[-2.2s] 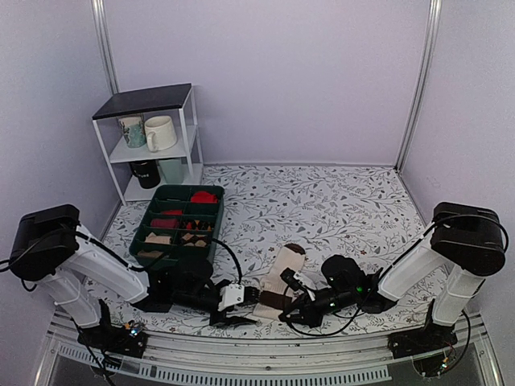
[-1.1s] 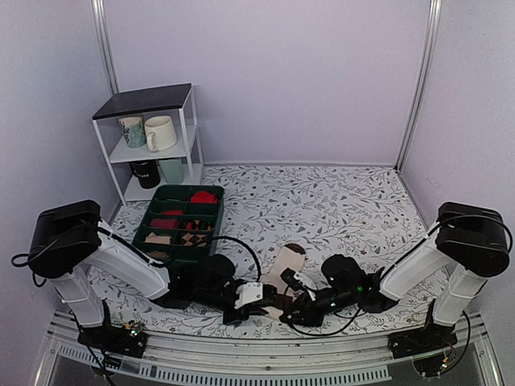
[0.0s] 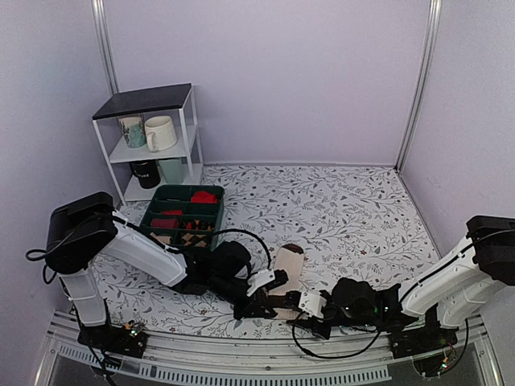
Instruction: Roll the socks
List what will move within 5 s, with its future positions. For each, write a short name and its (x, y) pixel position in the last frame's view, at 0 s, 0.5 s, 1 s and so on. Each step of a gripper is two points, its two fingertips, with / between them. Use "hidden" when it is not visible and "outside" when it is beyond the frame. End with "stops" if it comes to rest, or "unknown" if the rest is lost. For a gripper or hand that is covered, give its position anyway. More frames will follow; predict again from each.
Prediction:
beige and brown socks: (286, 282) (284, 282) (278, 283) (271, 285) (271, 285) (270, 285) (270, 285) (272, 285) (271, 285) (270, 285) (267, 286)
robot's left gripper: (272, 315)/(272, 315) (272, 315)/(272, 316) (250, 297)/(252, 313) (255, 301)/(255, 318) (261, 304)/(261, 318) (256, 309)/(257, 318) (258, 315)/(258, 316) (260, 314)/(261, 315) (260, 315)/(260, 315) (259, 316)/(259, 317) (246, 307)/(249, 316)
robot's right gripper: (287, 321)/(291, 308) (284, 313)/(285, 311) (278, 317)/(279, 316) (273, 317)/(274, 316) (273, 318)/(273, 317) (273, 318)/(273, 317) (274, 316)/(276, 312) (290, 321)/(294, 305) (280, 321)/(283, 304) (276, 320)/(277, 310) (274, 317)/(275, 314)

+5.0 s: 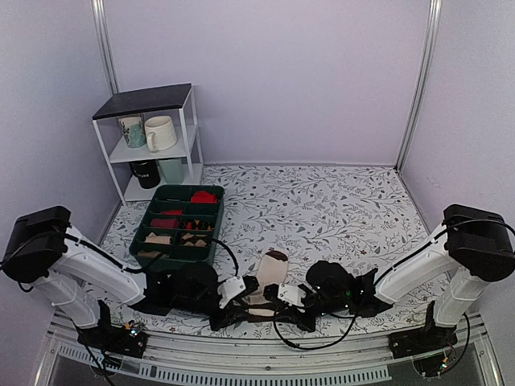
beige and brown socks: (267, 285) (265, 287) (263, 288) (262, 288) (262, 288) (261, 287) (260, 288) (259, 288) (256, 293) (256, 298) (257, 298)
robot's left gripper: (248, 308)/(251, 317) (242, 294)/(245, 316) (250, 307)/(251, 327) (256, 315)/(257, 318) (255, 316)/(255, 317) (255, 314)/(255, 314) (254, 315)/(254, 315) (253, 316)/(253, 317) (240, 305)/(244, 316) (230, 303)/(234, 320) (244, 307)/(247, 327)
robot's right gripper: (274, 317)/(274, 314) (272, 316)/(272, 314) (272, 317)/(272, 316) (271, 317)/(272, 316) (271, 315)/(274, 309) (288, 320)/(288, 305) (274, 322)/(273, 306) (269, 321)/(267, 308) (265, 321)/(265, 318) stops

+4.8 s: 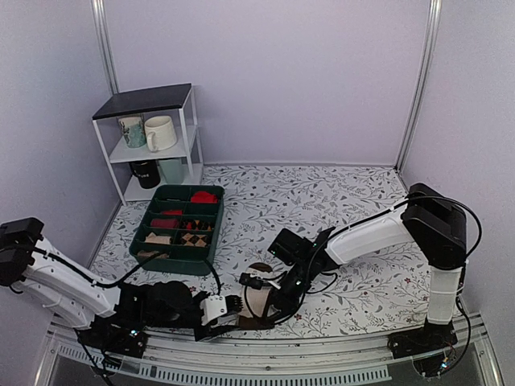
robot's left gripper: (237, 307)/(240, 327) (246, 316)/(248, 334) (249, 326)/(249, 327) (247, 324)/(247, 325) (248, 324)/(248, 325) (249, 325)/(249, 325) (249, 325)/(249, 326) (234, 302)/(242, 325) (237, 310)/(242, 335) (244, 317)/(246, 333) (248, 325)/(248, 326)
robot's right gripper: (264, 323)/(264, 321) (265, 323)/(265, 322) (266, 323)/(267, 322) (271, 317)/(274, 309) (271, 320)/(269, 300) (269, 328)/(266, 309) (262, 319)/(262, 315) (260, 326)/(259, 323) (259, 321)/(259, 319) (261, 322)/(261, 320) (262, 321)/(264, 316)

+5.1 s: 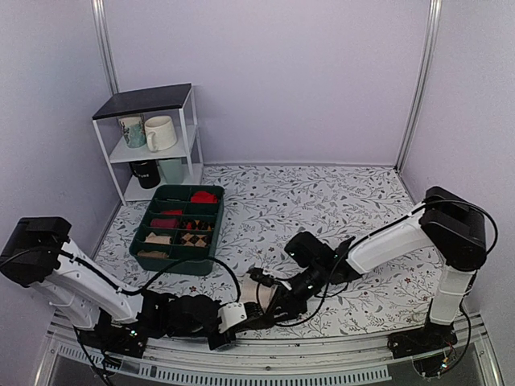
beige and brown socks: (257, 300) (257, 299) (257, 300) (257, 300) (253, 301) (254, 301) (255, 300) (257, 298) (256, 298) (254, 298) (245, 302)
robot's left gripper: (248, 325)/(248, 326) (251, 325)/(252, 326) (252, 325)/(253, 327) (249, 321)/(252, 328) (230, 302)/(235, 319) (243, 313)/(246, 331) (249, 322)/(249, 323) (250, 320)/(250, 322) (251, 321)/(252, 322) (251, 321)/(251, 323) (223, 293)/(235, 325)
robot's right gripper: (267, 320)/(268, 313) (272, 325)/(269, 303) (269, 333)/(265, 311) (264, 325)/(263, 317) (261, 324)/(260, 319) (260, 324)/(260, 320) (260, 326)/(261, 320) (273, 320)/(275, 301) (267, 327)/(266, 305) (263, 321)/(263, 315) (254, 319)/(253, 315)

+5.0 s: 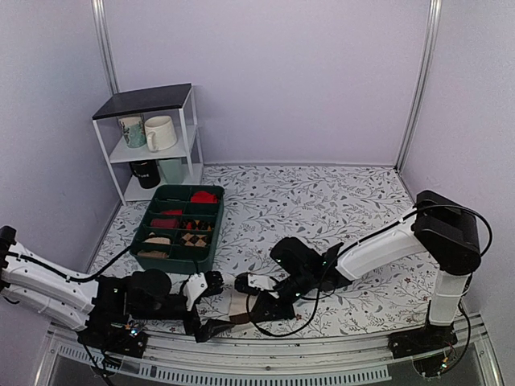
robot's left gripper: (222, 292)/(234, 325) (233, 301)/(242, 331) (239, 310)/(244, 330) (236, 315)/(240, 329) (243, 322)/(243, 324) (241, 322)/(242, 323) (243, 324)/(243, 325) (243, 324)/(244, 325) (231, 301)/(235, 311) (233, 312)/(236, 325) (238, 310)/(241, 324)
robot's right gripper: (253, 319)/(253, 315) (253, 319)/(253, 315) (253, 319)/(254, 316) (253, 319)/(254, 316) (255, 320)/(257, 313) (277, 324)/(276, 305) (260, 319)/(258, 298) (260, 319)/(258, 311) (256, 314)/(256, 310) stops

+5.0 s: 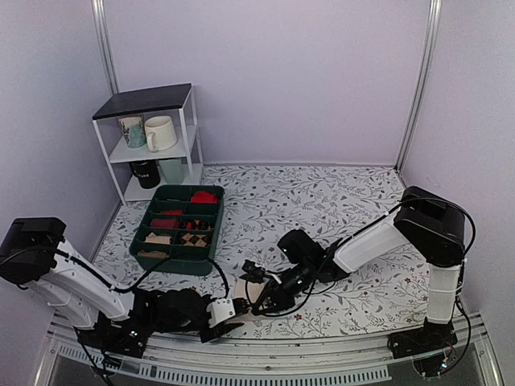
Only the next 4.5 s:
beige and brown socks: (248, 301) (254, 299) (251, 300) (252, 300) (253, 300) (253, 300) (257, 300) stops
robot's left gripper: (238, 310)/(242, 324) (246, 306)/(251, 317) (237, 298)/(242, 321) (239, 311)/(243, 331) (242, 302)/(248, 323) (248, 316)/(249, 322) (251, 317)/(252, 319) stops
robot's right gripper: (256, 314)/(257, 311) (260, 313)/(261, 311) (261, 315)/(261, 312) (262, 316)/(262, 314) (262, 317)/(262, 315) (263, 318)/(263, 316) (271, 317)/(273, 307) (279, 320)/(280, 300) (270, 322)/(269, 302) (266, 317)/(266, 310)

